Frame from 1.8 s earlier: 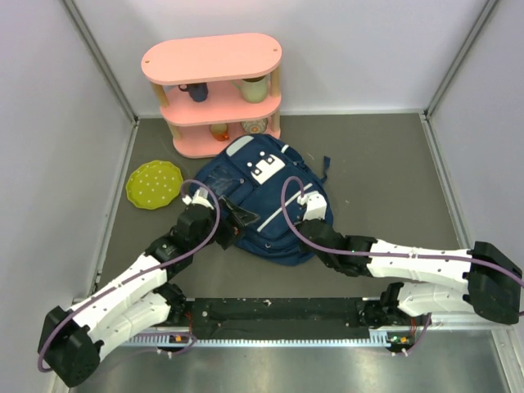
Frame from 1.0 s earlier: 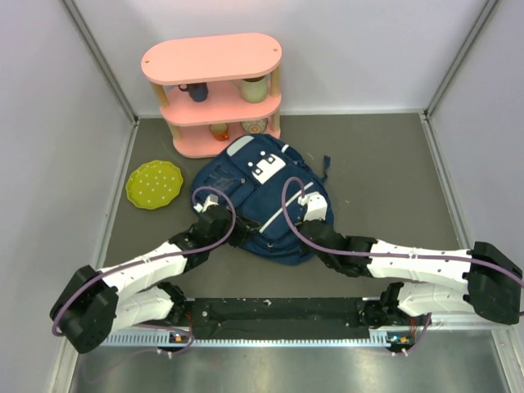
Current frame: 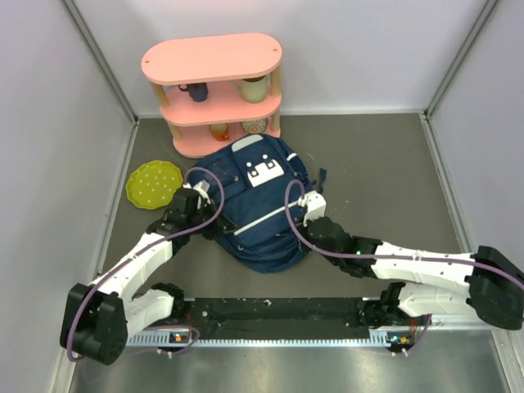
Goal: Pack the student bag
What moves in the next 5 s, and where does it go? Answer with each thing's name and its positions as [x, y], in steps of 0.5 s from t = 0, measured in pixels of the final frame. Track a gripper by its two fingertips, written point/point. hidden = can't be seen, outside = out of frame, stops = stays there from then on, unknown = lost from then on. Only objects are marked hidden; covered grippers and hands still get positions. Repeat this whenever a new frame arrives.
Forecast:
robot's left gripper: [236, 229]/[236, 229] [238, 229]/[238, 229] [238, 229]/[238, 229] [238, 229]/[238, 229] [238, 228]/[238, 228] [236, 226]/[236, 226] [231, 222]/[231, 222] [224, 216]/[236, 215] [220, 236]/[240, 228] [225, 236]/[236, 225] [219, 232]/[235, 217]
robot's right gripper: [293, 230]/[297, 228] [281, 244]/[290, 235] [281, 240]/[291, 230] [280, 237]/[283, 234] [280, 235]/[280, 235] [290, 228]/[290, 228] [295, 231]/[295, 231] [291, 244]/[291, 244] stops

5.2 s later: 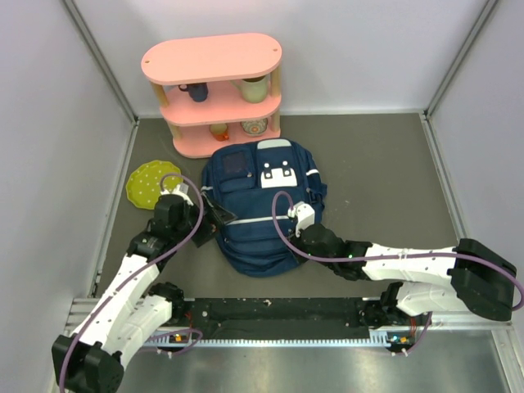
navy blue backpack: [263, 205] [263, 205] [264, 205] [262, 202] [261, 203] [260, 202] [264, 203] [282, 210] stops
robot's left gripper: [219, 232]/[235, 217] [232, 233]/[243, 221] [237, 230]/[237, 230] [237, 226]/[237, 226] [230, 227]/[230, 227] [230, 226]/[230, 226] [237, 227]/[237, 227] [253, 232]/[253, 232] [236, 236]/[252, 234] [204, 210]/[230, 204] [173, 193]/[198, 180]
robot's right gripper: [288, 244]/[288, 244] [288, 244]/[288, 244] [292, 240]/[292, 240] [298, 231]/[298, 231] [308, 224]/[308, 224] [305, 206]/[305, 206] [314, 206]/[314, 206] [337, 214]/[337, 214] [340, 198]/[366, 198] [353, 195]/[378, 205] [360, 196]/[387, 207]

